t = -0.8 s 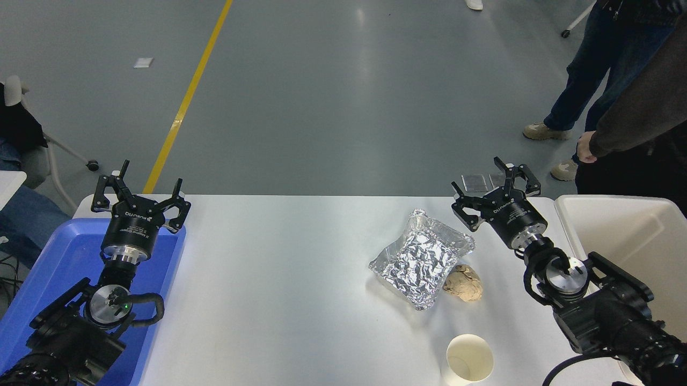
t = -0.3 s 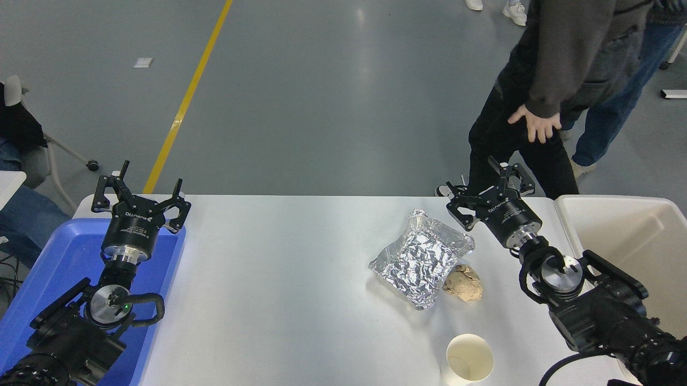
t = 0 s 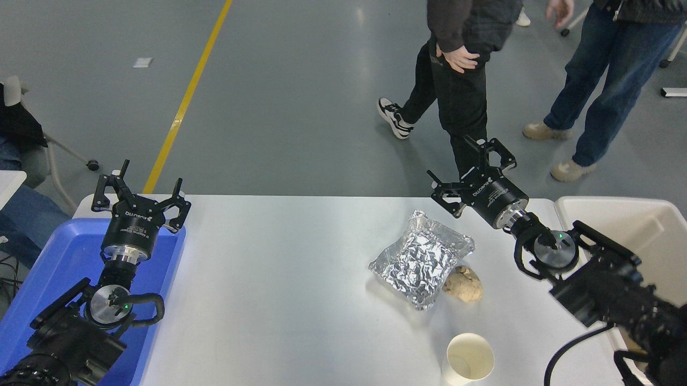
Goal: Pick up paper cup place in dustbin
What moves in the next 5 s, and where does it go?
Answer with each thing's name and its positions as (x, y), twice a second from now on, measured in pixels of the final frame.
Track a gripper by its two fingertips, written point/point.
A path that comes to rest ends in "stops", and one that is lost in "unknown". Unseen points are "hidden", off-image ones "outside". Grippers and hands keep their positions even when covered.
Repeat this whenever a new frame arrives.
white paper cup: (468, 362) (468, 362) (468, 362) (468, 362) (468, 362) (468, 362) (468, 362) (469, 362) (465, 356) (481, 268) (517, 188)
robot's right gripper: (462, 142)/(429, 174) (392, 119)/(406, 163) (419, 213)/(466, 213) (467, 192)/(527, 188) (478, 222)/(540, 218) (497, 310)/(554, 309) (478, 349)/(525, 347) (491, 367)/(491, 367) (484, 359)/(484, 359) (509, 272)/(509, 272) (529, 195)/(529, 195)

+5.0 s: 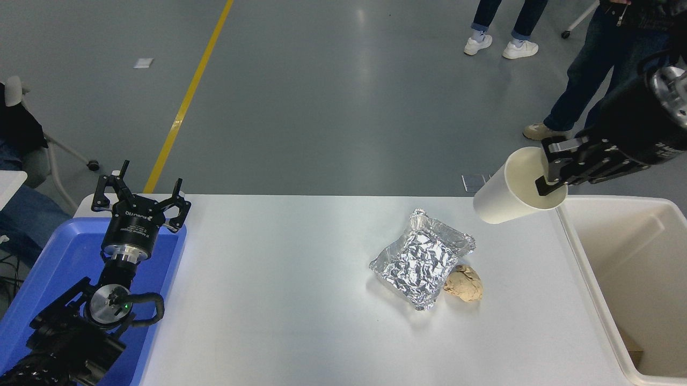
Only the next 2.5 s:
white paper cup: (520, 187) (604, 220) (667, 257) hidden hidden hidden
robot's right gripper: (531, 194)/(531, 194) (673, 197)/(673, 197) outside (641, 288)/outside (599, 235)/(651, 235) (482, 231)/(533, 233)

